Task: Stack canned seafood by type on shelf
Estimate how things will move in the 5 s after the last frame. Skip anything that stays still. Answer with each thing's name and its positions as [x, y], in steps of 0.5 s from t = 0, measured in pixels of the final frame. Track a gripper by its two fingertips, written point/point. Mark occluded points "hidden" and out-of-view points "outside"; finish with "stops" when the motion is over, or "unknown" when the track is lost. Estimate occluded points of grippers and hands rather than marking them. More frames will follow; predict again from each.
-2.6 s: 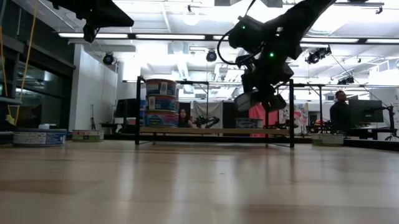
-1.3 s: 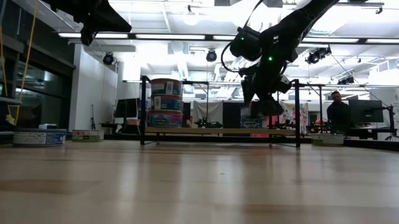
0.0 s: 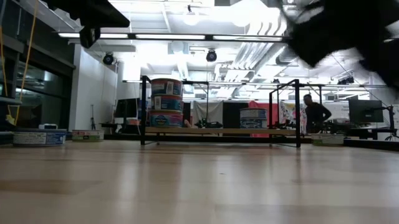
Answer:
green and white tuna can: hidden hidden hidden hidden hidden [345, 126] [314, 126] [288, 105] [245, 91] [229, 98] [212, 108]
robot's left gripper: [127, 15]/[127, 15] [128, 15]/[128, 15] [121, 3]/[121, 3] [108, 11]/[108, 11] [117, 16]/[117, 15] [122, 21]/[122, 21] [122, 20]/[122, 20] [122, 20]/[122, 20] [118, 27]/[118, 27] [110, 33]/[110, 33] [111, 33]/[111, 33]
robot's right gripper: [378, 89]/outside outside outside [272, 160]/[272, 160] [234, 53]/[234, 53] outside/[381, 16] [298, 88]/[330, 108] [284, 119]/[299, 126] [236, 90]/[249, 100] [228, 93]/[230, 100] [211, 104]/[213, 110]

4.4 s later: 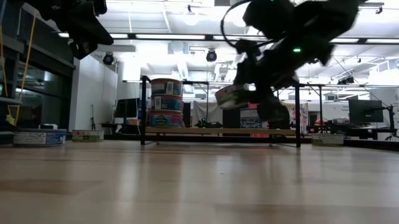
green and white tuna can: [233, 96] [214, 106] [204, 115] [205, 114] [205, 119] [205, 122] stops
robot's left gripper: [110, 33]/[110, 33] [111, 33]/[111, 33] [110, 34]/[110, 34] [110, 36]/[110, 36] [106, 42]/[106, 42] [108, 44]/[108, 44] [111, 44]/[111, 44] [111, 44]/[111, 44] [110, 44]/[111, 44] [105, 45]/[105, 45] outside
robot's right gripper: [233, 92]/[235, 100] [214, 102]/[217, 108] [203, 108]/[208, 120] [209, 102]/[213, 114] [215, 106]/[222, 117] [206, 96]/[209, 98] [202, 120]/[202, 120] [205, 121]/[205, 121] [211, 121]/[211, 121] [227, 86]/[227, 86] [273, 84]/[273, 84]

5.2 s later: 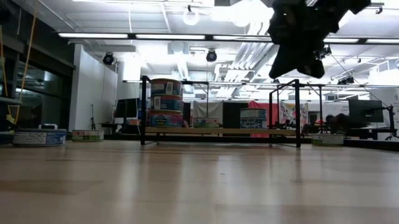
green and white tuna can: hidden hidden hidden hidden hidden [208, 146] [179, 146] [175, 145] [173, 143] [169, 132] [165, 115]
robot's left gripper: outside outside outside [221, 109]/[221, 109] [168, 76]/[168, 76] [163, 123]/[163, 123] [174, 122]/[174, 122] [156, 98]/[156, 98] [137, 129]/[137, 129] [147, 142]/[147, 142] [150, 139]/[150, 139]
robot's right gripper: [270, 78]/[270, 78] [282, 87]/[282, 87] [312, 75]/[312, 75] [329, 44]/[329, 44] [319, 55]/[319, 55] [255, 150]/[255, 150] [216, 138]/[216, 138] [214, 135]/[214, 135] [209, 154]/[209, 154] [190, 114]/[190, 114] [177, 93]/[177, 93]

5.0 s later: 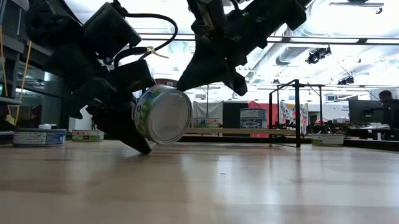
green and white tuna can: [163, 114] [201, 126] [240, 127] [244, 128] [233, 127] [204, 126] [174, 125] [157, 129] [167, 145] [174, 157] [159, 147]
robot's left gripper: [150, 139]/[150, 139] [168, 120]/[168, 120] [155, 130]/[155, 130] [119, 124]/[119, 124] [125, 108]/[125, 108] [139, 44]/[139, 44] [134, 0]/[134, 0] [127, 24]/[127, 24] [125, 47]/[125, 47] [150, 75]/[150, 75] [142, 95]/[142, 95]
robot's right gripper: [178, 94]/[178, 94] [174, 95]/[174, 95] [180, 72]/[180, 72] [242, 45]/[238, 57] [243, 97]/[229, 103] [227, 117]/[217, 119] [222, 106]/[222, 106] [231, 85]/[230, 90] [324, 68]/[324, 68] [348, 132]/[348, 132] [242, 157]/[242, 157]

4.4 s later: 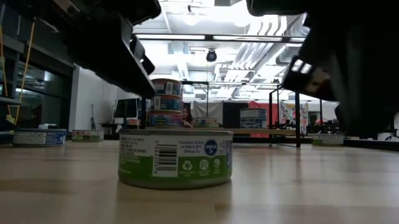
green and white tuna can: [176, 159] [161, 148] [147, 138] [132, 130] [116, 124] [101, 119] [103, 109] [150, 92] [209, 78] [210, 81] [209, 89]
robot's left gripper: [150, 72]/[150, 72] [143, 90]/[143, 90] [133, 107]/[133, 107] [127, 123]/[127, 123] [125, 115]/[125, 115] [64, 58]/[64, 58] [31, 41]/[31, 41] [70, 26]/[70, 26] outside outside outside
robot's right gripper: [377, 131]/[377, 131] [252, 161]/[252, 161] [215, 146]/[215, 146] [168, 89]/[168, 89] [157, 57]/[157, 57] outside [125, 88]/[121, 106] [169, 65]/[167, 67] [209, 76]/[211, 70] [215, 78]/[216, 74] [216, 85]/[217, 80]

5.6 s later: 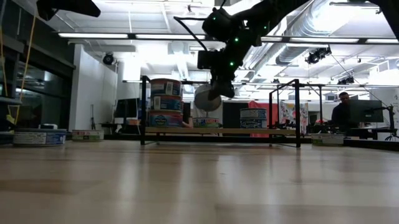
green and white tuna can: [208, 98] [207, 101] [207, 104] [207, 106] [207, 105] [205, 105] [205, 106] [204, 116] [206, 121] stops
robot's left gripper: [97, 4]/[97, 4] [98, 4]/[98, 4] [98, 4]/[98, 4] [98, 5]/[98, 5] [95, 8]/[95, 8] [95, 8]/[95, 8] [95, 8]/[95, 8] [95, 9]/[95, 9] [94, 9]/[94, 9] [93, 12]/[93, 12] [90, 14]/[90, 14]
robot's right gripper: [210, 98]/[210, 94] [210, 108]/[210, 102] [206, 108]/[206, 102] [207, 108]/[208, 103] [204, 103]/[206, 98] [200, 102]/[203, 98] [200, 104]/[202, 99] [199, 103]/[203, 97] [201, 103]/[206, 97] [217, 98]/[221, 93] [214, 104]/[214, 104]

